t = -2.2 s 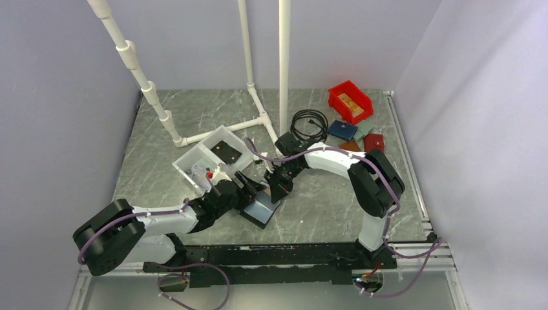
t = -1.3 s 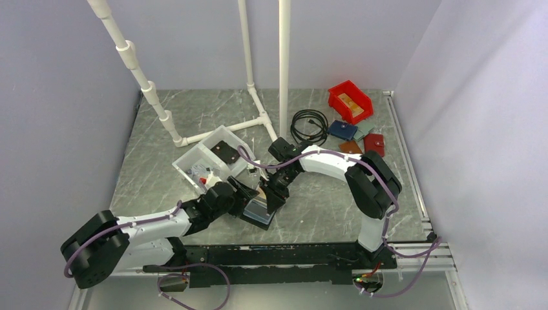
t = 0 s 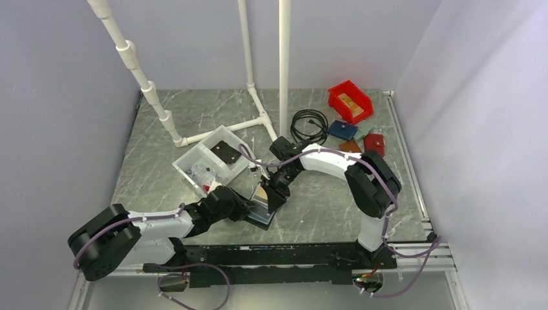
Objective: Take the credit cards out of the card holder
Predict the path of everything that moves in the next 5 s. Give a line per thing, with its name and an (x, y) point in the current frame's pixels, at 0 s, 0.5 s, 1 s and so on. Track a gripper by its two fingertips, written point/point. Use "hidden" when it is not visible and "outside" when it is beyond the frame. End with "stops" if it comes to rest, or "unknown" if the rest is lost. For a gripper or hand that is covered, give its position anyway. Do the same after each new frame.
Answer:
black credit card: (259, 213) (262, 211) (265, 209) (268, 209) (270, 209) stops
gold credit card: (263, 196) (268, 197) (273, 198) (276, 199) (278, 200) (278, 200) (279, 202) (278, 204) (275, 205) (271, 206) (268, 206)
robot's left gripper: (255, 207)/(257, 204) (256, 204)/(256, 204) (263, 201)/(263, 201) (271, 201)/(271, 201) (272, 201)/(272, 201) (272, 200)/(272, 200) (268, 196)/(272, 200) (265, 199)/(271, 204) (261, 202)/(268, 208) (262, 204)/(267, 208) (260, 208)/(261, 208)
robot's right gripper: (269, 212)/(269, 209) (272, 206)/(272, 203) (274, 196)/(274, 192) (274, 196)/(274, 192) (274, 199)/(273, 195) (274, 200)/(274, 200) (273, 201)/(273, 201) (273, 203)/(273, 203) stops

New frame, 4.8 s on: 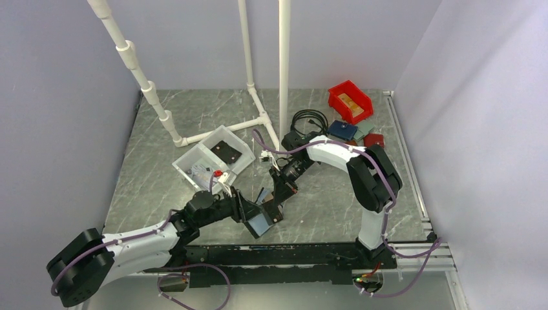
black card holder with clear sleeves: (259, 214) (257, 217) (256, 217) (258, 210) (262, 203) stops
black credit card: (273, 212) (274, 211) (275, 207) (280, 196) (286, 188) (284, 188) (282, 189) (282, 191) (283, 192) (281, 193) (273, 193)
robot's left gripper: (260, 206)/(264, 209) (256, 211)/(256, 211) (248, 209)/(248, 209) (258, 196)/(258, 196) (251, 182)/(264, 185) (253, 190)/(265, 198) (266, 183)/(275, 192) (272, 184)/(278, 190) (279, 186)/(279, 186) (276, 187)/(276, 187) (269, 189)/(269, 189)
robot's right gripper: (274, 205)/(274, 205) (274, 205)/(274, 205) (277, 203)/(277, 203) (283, 193)/(283, 193) (290, 183)/(290, 182) (287, 184)/(287, 184) (286, 184)/(286, 184) (286, 185)/(286, 185) (288, 185)/(288, 184) (288, 186)/(287, 182) (289, 186)/(288, 180)

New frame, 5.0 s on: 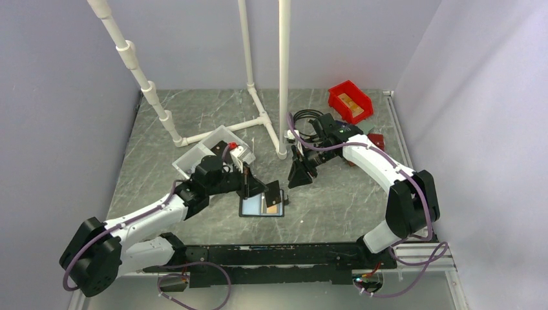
black credit card: (272, 194) (256, 174) (242, 159) (230, 149) stops
robot's left gripper: (268, 188)/(268, 188) (251, 169)/(251, 169) (236, 154)/(236, 154) (223, 141)/(223, 141) (222, 141)/(225, 139) (215, 135)/(222, 133) (199, 150)/(218, 145) (212, 161)/(227, 158) (229, 176)/(243, 176) (240, 189)/(258, 193) (253, 198)/(270, 202)
robot's right gripper: (289, 186)/(288, 180) (289, 186)/(289, 180) (289, 186)/(289, 180) (290, 186)/(290, 179) (290, 186)/(290, 179) (291, 184)/(292, 178) (301, 180)/(302, 172) (313, 175)/(315, 164) stops

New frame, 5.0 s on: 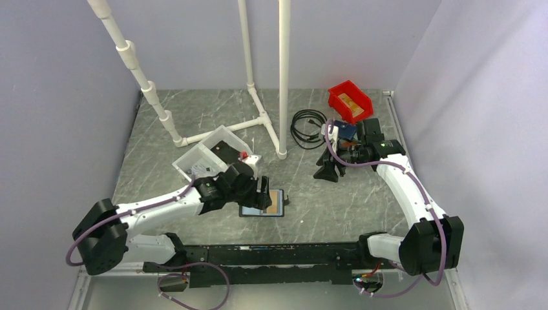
robot's left gripper: (253, 198)/(270, 202) (259, 199)/(272, 200) (260, 201)/(269, 201) (268, 202)/(271, 202) (268, 202)/(275, 201) (268, 203)/(272, 201) (268, 202)/(268, 202) (262, 205)/(262, 205) stops
robot's right gripper: (314, 176)/(316, 164) (306, 181)/(307, 173) (290, 189)/(290, 189) (285, 199)/(285, 199) (284, 199)/(284, 199) (282, 200)/(282, 200) (282, 200)/(282, 200) (277, 202)/(277, 202) stops

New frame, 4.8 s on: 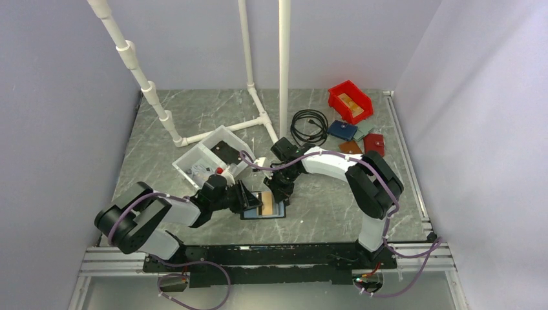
gold credit card: (265, 203) (266, 203) (251, 204) (247, 199) (252, 195) (259, 194) (269, 194) (279, 194) (283, 195) (285, 195) (288, 190)
robot's left gripper: (258, 205)/(262, 203) (261, 204)/(261, 204) (247, 203)/(247, 203) (241, 198)/(241, 198) (247, 195)/(247, 195) (255, 193)/(255, 193) (266, 191)/(266, 191) (276, 193)/(276, 193) (279, 193)/(279, 194) (262, 180)/(277, 188) (270, 186)/(276, 170)
robot's right gripper: (276, 203)/(276, 202) (276, 203)/(276, 202) (276, 203)/(277, 202) (279, 207)/(280, 202) (284, 202)/(284, 193) (292, 196)/(291, 187) (297, 197)/(294, 187) (295, 196)/(293, 186) (290, 193)/(290, 193) (294, 192)/(294, 192) (297, 184)/(297, 184)

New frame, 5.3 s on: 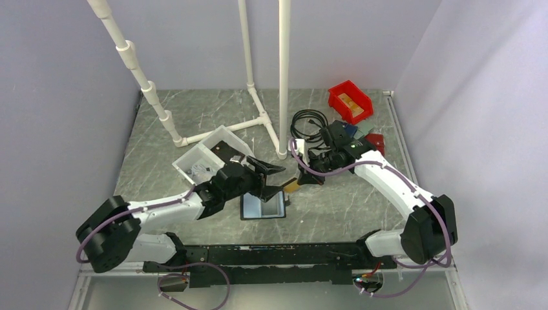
robot's left gripper: (282, 187)/(284, 169) (291, 183)/(292, 179) (291, 180)/(291, 180) (281, 180)/(281, 180) (278, 184)/(278, 184) (280, 184)/(280, 184) (282, 189)/(282, 189) (285, 191)/(285, 191) (289, 190)/(289, 190) (291, 190)/(291, 190) (277, 178)/(294, 194)
robot's right gripper: (298, 183)/(298, 183) (299, 183)/(299, 183) (299, 195)/(298, 182) (300, 195)/(299, 180) (299, 194)/(297, 180) (298, 197)/(295, 183) (298, 198)/(294, 184) (299, 200)/(293, 185) (298, 200)/(293, 185) (295, 191)/(295, 191) (297, 190)/(297, 190)

